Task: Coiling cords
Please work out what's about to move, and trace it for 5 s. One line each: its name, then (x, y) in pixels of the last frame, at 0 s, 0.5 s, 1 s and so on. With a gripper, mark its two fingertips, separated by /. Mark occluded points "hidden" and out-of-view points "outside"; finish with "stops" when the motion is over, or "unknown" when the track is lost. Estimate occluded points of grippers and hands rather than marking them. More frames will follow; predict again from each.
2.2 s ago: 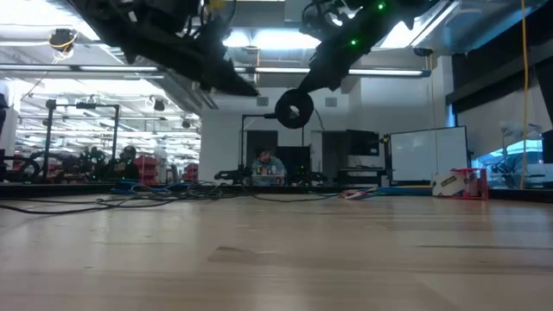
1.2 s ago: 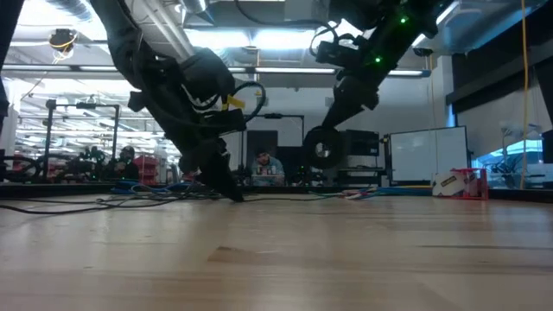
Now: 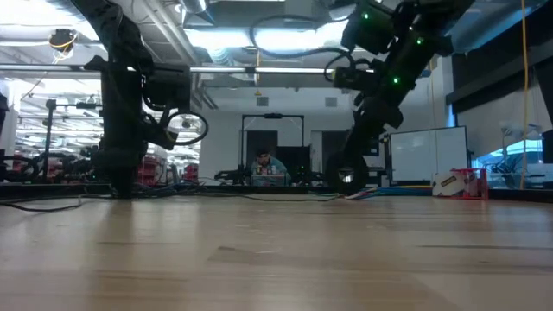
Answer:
black cord spool: (347, 174) (347, 178) (342, 177) (334, 180) (330, 181) (329, 181) stops
robot's left gripper: (127, 191)/(124, 197) (143, 159)/(142, 162) (226, 109)/(229, 107) (302, 156)/(306, 157) (317, 156)/(320, 158) (319, 165)/(319, 166) (296, 196)/(297, 196) (300, 170)/(300, 171) (310, 162)/(311, 162) (315, 167)/(316, 167) (312, 171)/(312, 171)
robot's right gripper: (344, 154)/(344, 154) (344, 162)/(344, 162) (341, 160)/(341, 160) (335, 166)/(335, 166) (330, 167)/(330, 167) (327, 165)/(327, 165) (325, 164)/(325, 164) (323, 162)/(323, 162) (322, 161)/(322, 161) (318, 158)/(318, 158) (315, 147)/(316, 147)

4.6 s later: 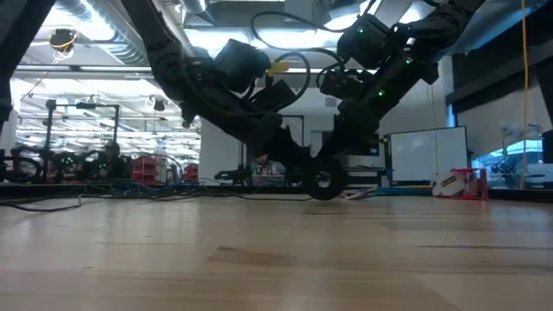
robot's left gripper: (314, 168)/(314, 168) (308, 178)/(308, 178) (307, 186)/(307, 186) (301, 194)/(301, 194) stops
robot's right gripper: (318, 157)/(318, 157) (309, 129)/(310, 129) (331, 129)/(330, 130) (335, 148)/(335, 147) (328, 138)/(330, 138) (329, 144)/(330, 143) stops

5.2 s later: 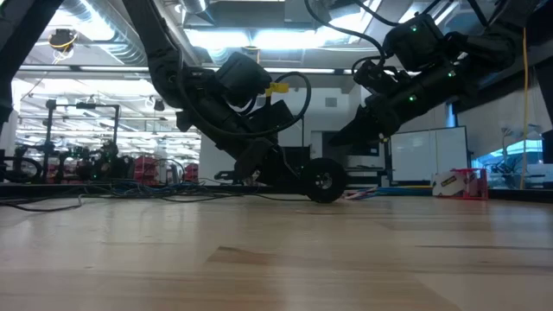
robot's right gripper: (329, 144)/(330, 144) (329, 144)/(330, 144) (329, 144)/(330, 144) (329, 144)/(330, 144) (329, 144)/(330, 144) (329, 144)/(330, 144) (347, 149)/(346, 149) (338, 170)/(336, 167) (333, 154)/(332, 151) (340, 163)/(336, 165) (334, 168)/(333, 168)

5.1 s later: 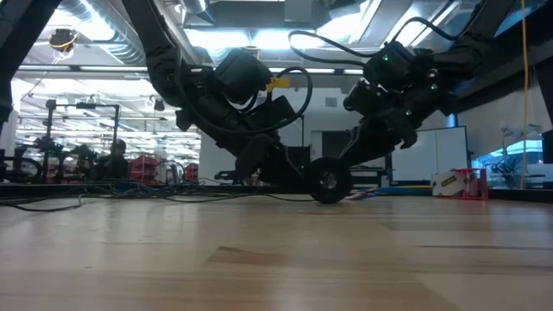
black cord spool: (328, 181) (321, 153) (296, 75) (285, 42) (288, 45) (288, 45) (286, 45) (289, 51) (285, 52) (279, 51) (279, 49)
thin black cord: (156, 197) (162, 196) (174, 190) (178, 185) (179, 185) (179, 185) (173, 187) (166, 183) (159, 181) stops
robot's left gripper: (308, 191)/(308, 191) (277, 162)/(276, 164) (287, 108)/(288, 108) (303, 119)/(310, 122) (308, 130)/(316, 132) (310, 136)/(317, 137) (291, 154)/(292, 155) (247, 118)/(248, 118) (234, 36)/(235, 36) (279, 12)/(280, 12) (309, 36)/(309, 35)
robot's right gripper: (334, 168)/(333, 168) (331, 146)/(330, 146) (306, 63)/(306, 63) (299, 37)/(299, 37) (301, 43)/(301, 43) (301, 42)/(301, 42) (300, 39)/(300, 40) (302, 45)/(302, 45) (302, 45)/(302, 46) (295, 52)/(295, 52) (294, 48)/(294, 48)

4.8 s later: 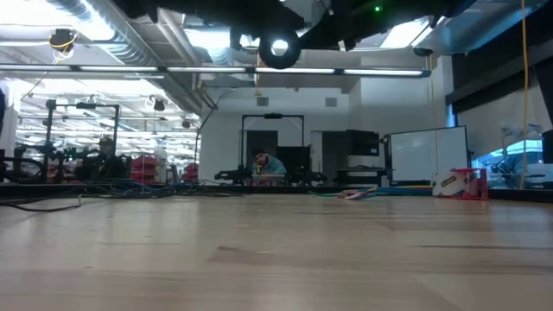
black cord spool: (279, 48) (278, 49) (277, 43) (276, 38) (276, 34) (275, 36) (272, 25) (273, 33) (275, 42) stops
thin black cord: (157, 180) (164, 181) (166, 181) (168, 182) (169, 182) (164, 183) (158, 180) (156, 180) (157, 180) (161, 180) (168, 180)
robot's left gripper: (304, 23)/(304, 23) (304, 42)/(304, 42) (295, 53)/(296, 53) (286, 88)/(290, 87) (279, 102)/(282, 102) (247, 115)/(248, 115) (227, 57)/(227, 57) (249, 14)/(249, 14) (251, 18)/(252, 18) (278, 11)/(278, 10) (298, 41)/(299, 40)
robot's right gripper: (294, 46)/(294, 46) (294, 44)/(294, 44) (294, 36)/(294, 36) (292, 28)/(292, 29) (292, 30)/(292, 30) (291, 31)/(291, 31) (288, 25)/(288, 25) (285, 34)/(285, 34) (292, 46)/(293, 46) stops

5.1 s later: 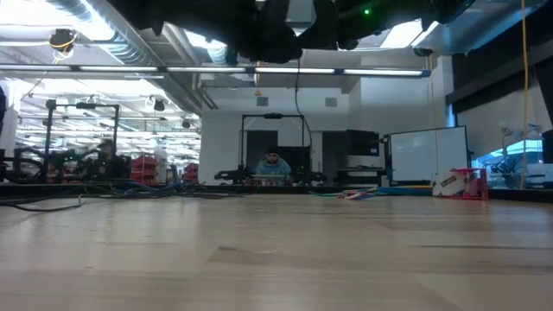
robot's left gripper: (300, 54)/(301, 54) (298, 88)/(299, 88) (291, 99)/(297, 101) (290, 100)/(296, 101) (289, 121)/(289, 121) (265, 115)/(266, 116) (244, 78)/(244, 78) (240, 45)/(241, 45) (253, 18)/(254, 18) (270, 9)/(270, 9) (260, 32)/(266, 30)

